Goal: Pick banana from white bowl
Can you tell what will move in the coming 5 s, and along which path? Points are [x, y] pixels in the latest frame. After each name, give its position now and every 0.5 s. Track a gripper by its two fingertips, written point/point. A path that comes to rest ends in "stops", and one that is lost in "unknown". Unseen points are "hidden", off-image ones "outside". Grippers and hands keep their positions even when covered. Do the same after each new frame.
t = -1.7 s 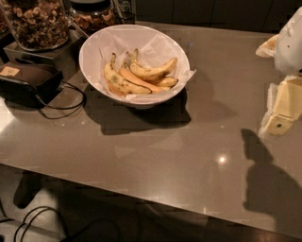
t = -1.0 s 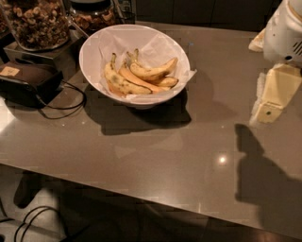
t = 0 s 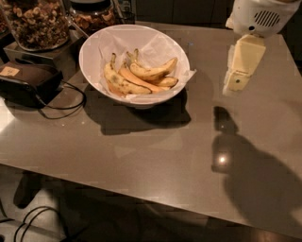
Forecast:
robot gripper: [230, 94]/[227, 25] [207, 76]/[204, 10] [195, 68]/[193, 8] [187, 67]/[187, 12] [180, 65]/[182, 15] [175, 64]/[177, 18] [170, 63]/[171, 22] [165, 63]/[166, 25] [163, 69]/[162, 31] [165, 75]/[162, 37] [176, 78]/[168, 40]

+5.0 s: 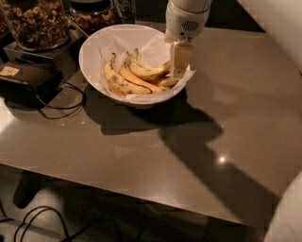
robot gripper: [176, 78]/[168, 40] [180, 79]/[167, 39] [183, 75]/[166, 31] [185, 68]/[165, 19] [185, 56]/[163, 5] [190, 60]/[182, 31] [183, 57]/[167, 20] [174, 55]/[152, 12] [169, 55]/[150, 18] [164, 55]/[148, 24] [164, 58]/[151, 30]

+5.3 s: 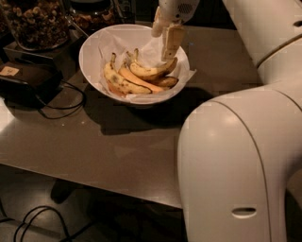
yellow banana: [153, 71] [153, 71] [153, 71] [153, 71] [153, 71] [153, 71] [153, 71] [153, 71] [152, 71] [151, 70] [150, 66]
robot gripper: [167, 60]/[155, 35] [166, 65]/[156, 41] [165, 70]/[156, 47] [164, 74]/[155, 52] [163, 78]/[155, 57] [164, 82]/[155, 59] [164, 85]/[154, 61] [161, 80]/[155, 71] [161, 79]/[155, 71] [161, 78]/[155, 70] [160, 74]/[154, 66]

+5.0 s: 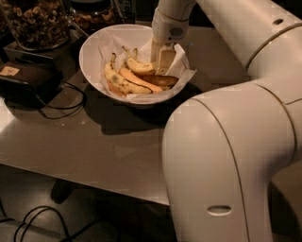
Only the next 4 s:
yellow banana: [150, 66] [150, 64] [151, 63] [151, 62] [151, 62] [149, 62] [152, 66] [157, 81] [165, 100]
robot gripper: [160, 74]/[154, 66] [163, 73]/[156, 64] [165, 72]/[158, 62] [167, 73]/[159, 62] [168, 74]/[159, 62] [167, 74]/[158, 62] [171, 79]/[161, 66] [176, 96]/[166, 81] [183, 118]/[173, 99]

